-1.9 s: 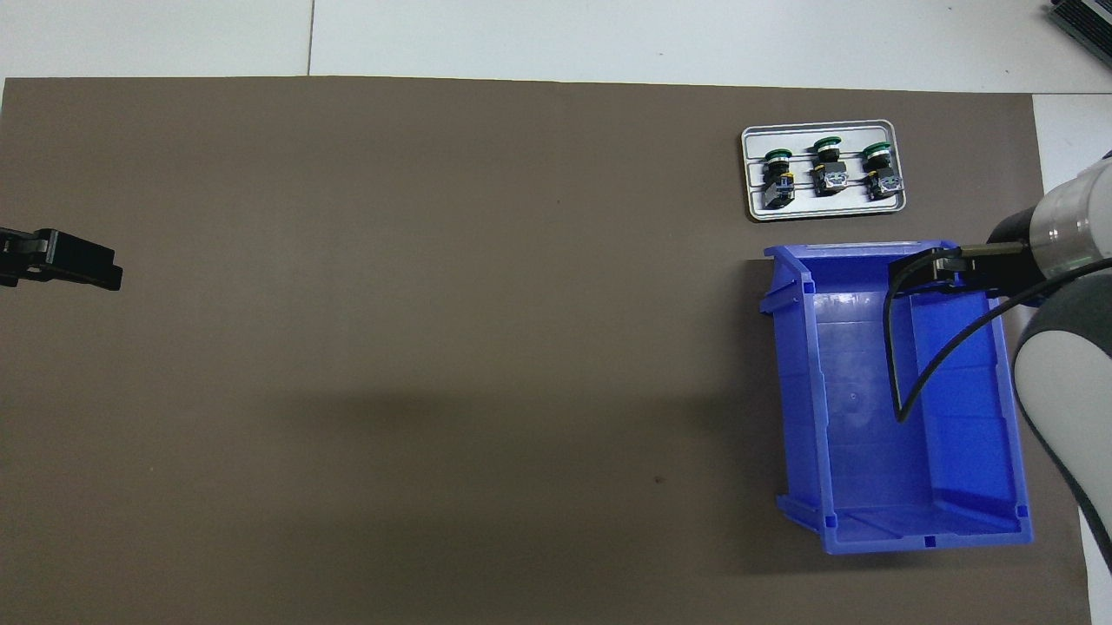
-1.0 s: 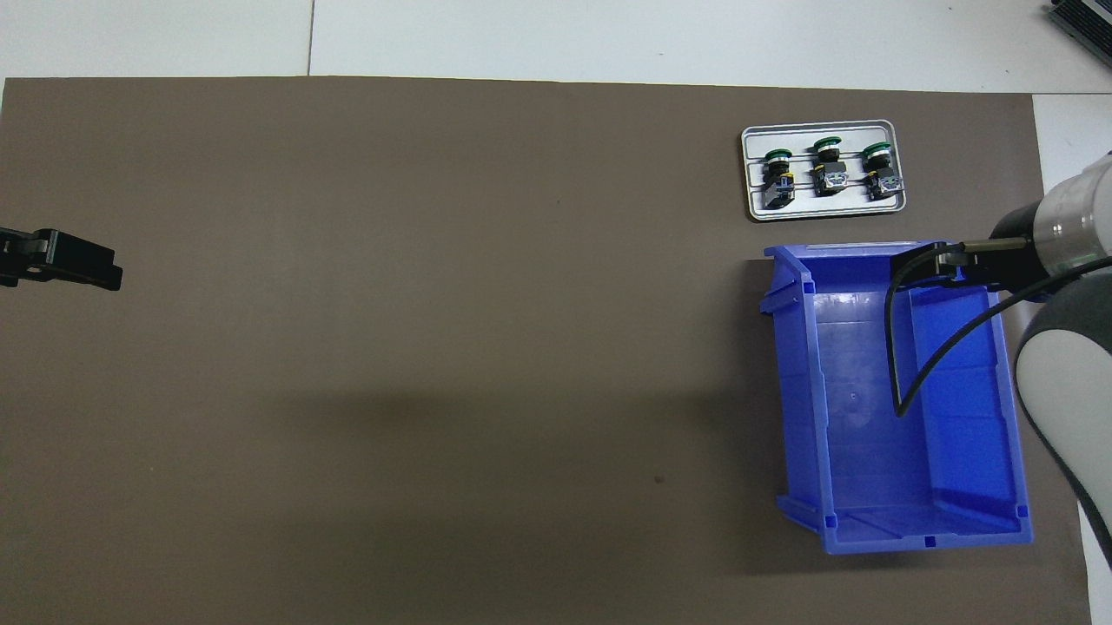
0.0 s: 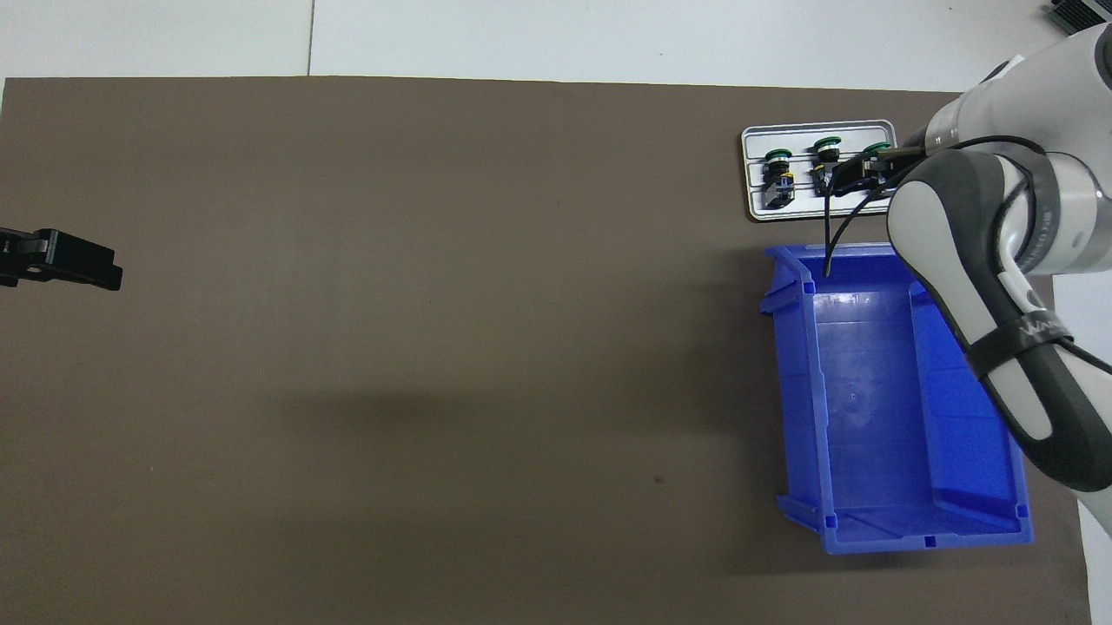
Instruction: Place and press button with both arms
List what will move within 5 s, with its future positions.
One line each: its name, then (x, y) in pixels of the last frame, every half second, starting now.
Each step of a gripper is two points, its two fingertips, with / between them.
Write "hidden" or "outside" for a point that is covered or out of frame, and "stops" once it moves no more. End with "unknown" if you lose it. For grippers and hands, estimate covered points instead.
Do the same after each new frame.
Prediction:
green push button: (829, 165) (829, 165) hidden hidden (829, 165) (842, 156) (837, 142) hidden hidden hidden hidden
robot's right gripper: (908, 189)/(840, 191) (880, 151)/(819, 156) (864, 149)/(807, 156) (870, 153)/(815, 159) (856, 165)/(806, 171) (848, 165)/(823, 168) (853, 148)/(825, 146) (751, 179)/(728, 163) (622, 233)/(610, 207) (563, 273)/(557, 247) (517, 304)/(513, 278)

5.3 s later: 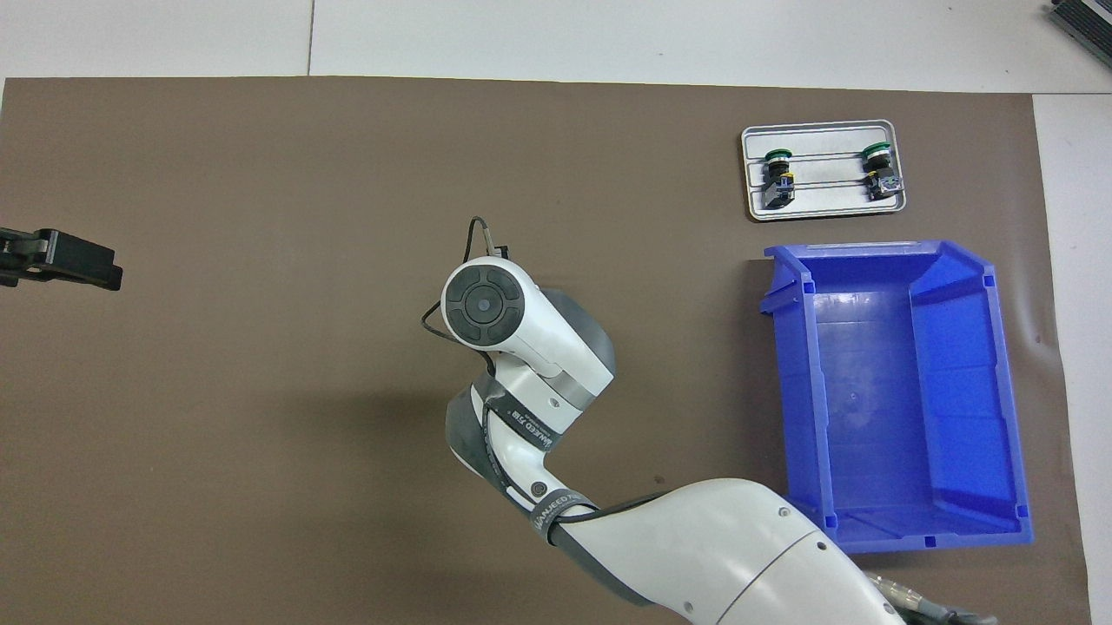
robot's left gripper: (116, 280)/(19, 277) (116, 280)/(19, 277) (124, 280)/(28, 276) (171, 277)/(77, 266) (238, 279)/(151, 251) (383, 259)/(320, 217) (469, 274)/(433, 220) (491, 301)/(475, 240) (509, 318)/(497, 264) (528, 339)/(516, 288) (538, 343)/(524, 293)
robot's right gripper: (515, 311)/(512, 285) (516, 318)/(512, 286) (524, 307)/(519, 245) (611, 294)/(594, 230) (729, 313)/(678, 265) (853, 287)/(776, 270) (972, 258)/(882, 251) (1016, 253)/(917, 252) (987, 278)/(894, 277) (985, 293)/(892, 286) (992, 295)/(897, 288)

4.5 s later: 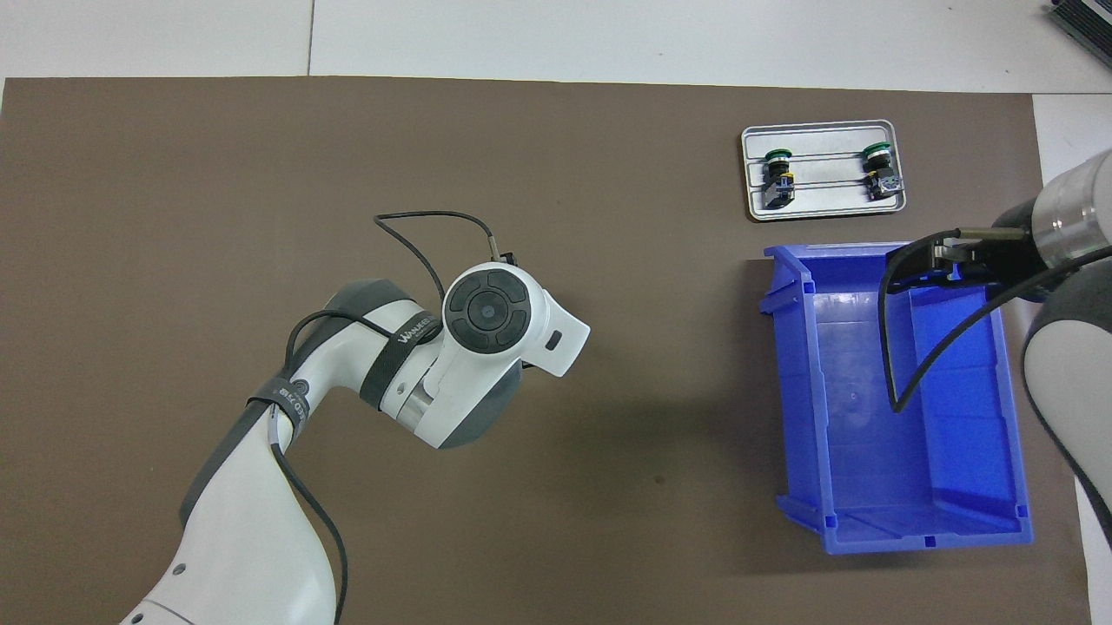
robot's left gripper: (528, 339)/(516, 288) (538, 343)/(524, 293) (540, 347)/(525, 298) (542, 341)/(526, 293) (542, 342)/(529, 293) (547, 350)/(535, 301) (540, 343)/(530, 293) (543, 339)/(533, 289) (543, 339)/(533, 291) (544, 336)/(535, 293) (543, 329)/(535, 300)

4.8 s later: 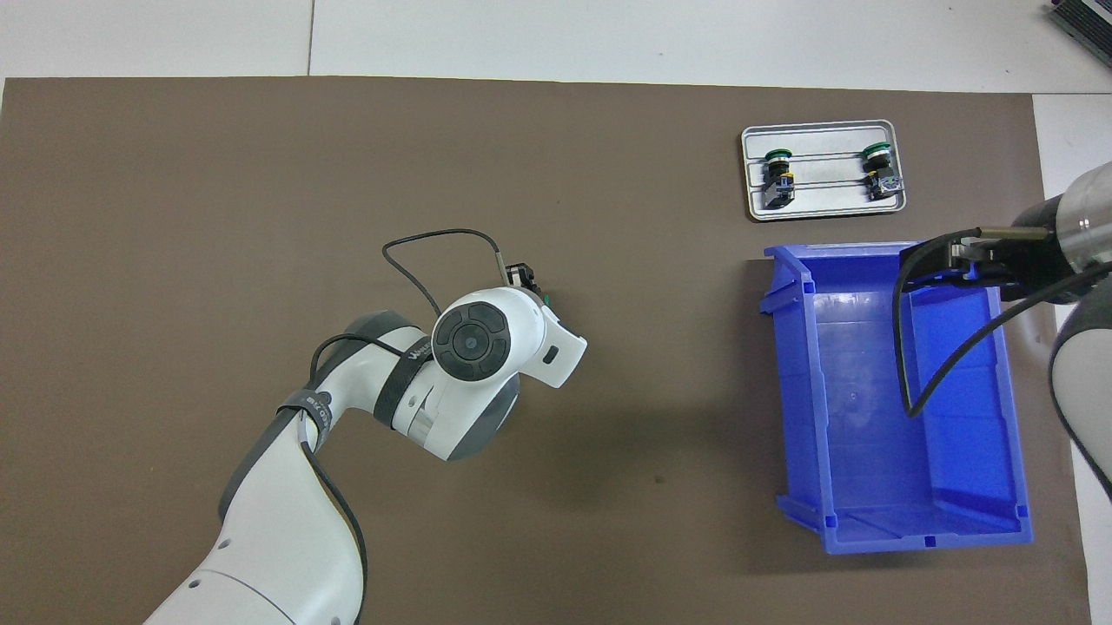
green push button: (523, 306) (507, 293) (491, 280) hidden hidden (310, 219) (283, 230) (309, 257) (358, 283) (399, 283) (431, 279)
robot's left gripper: (544, 334)/(535, 295) (539, 322)/(533, 302) (516, 303)/(509, 283) (435, 248)/(423, 229) (382, 231)/(368, 211) (320, 233)/(307, 214) (296, 243)/(286, 223) (316, 265)/(306, 246) (369, 298)/(361, 278) (416, 297)/(406, 277) (452, 283)/(441, 263)

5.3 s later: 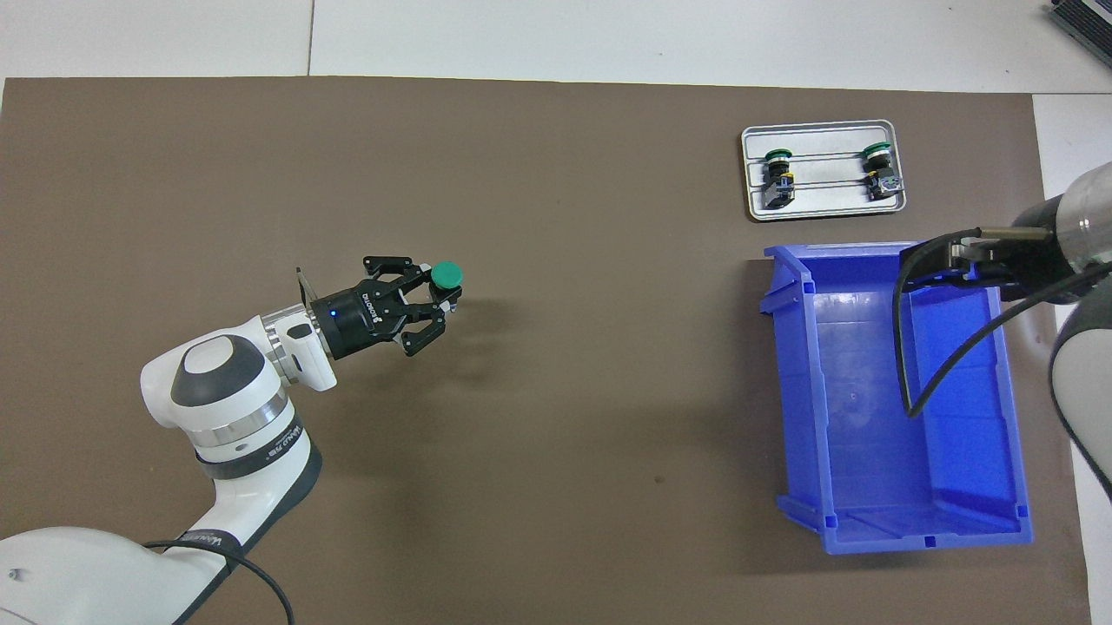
green push button: (447, 281) (456, 288) (467, 304) (463, 311) stops
robot's left gripper: (461, 289)/(450, 269) (473, 296)/(462, 277) (482, 311)/(473, 292) (478, 318)/(469, 298) (477, 328)/(466, 304) (483, 344)/(464, 302) (484, 348)/(464, 301) (482, 353)/(458, 298) stops

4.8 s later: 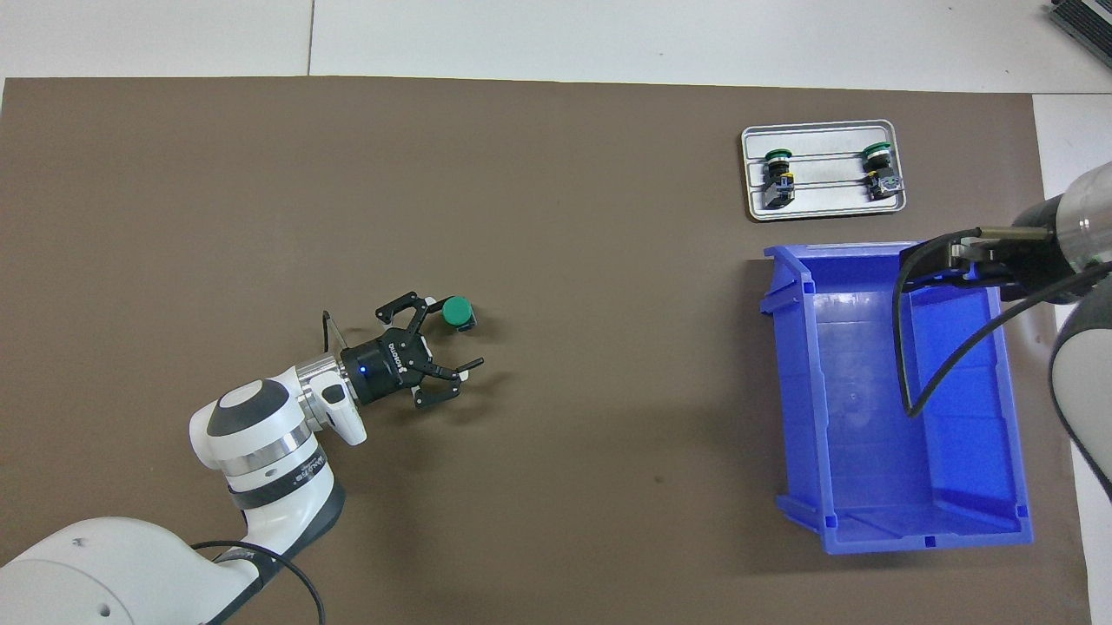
robot's left gripper: (481, 358)/(455, 303) (476, 357)/(450, 303) (473, 356)/(447, 301) (472, 353)/(444, 298) (445, 334)/(411, 281) (399, 298)/(349, 251) (376, 241)/(318, 211) (336, 159)/(293, 164) (219, 48)/(219, 88) outside/(144, 51) (162, 139)/(92, 135)

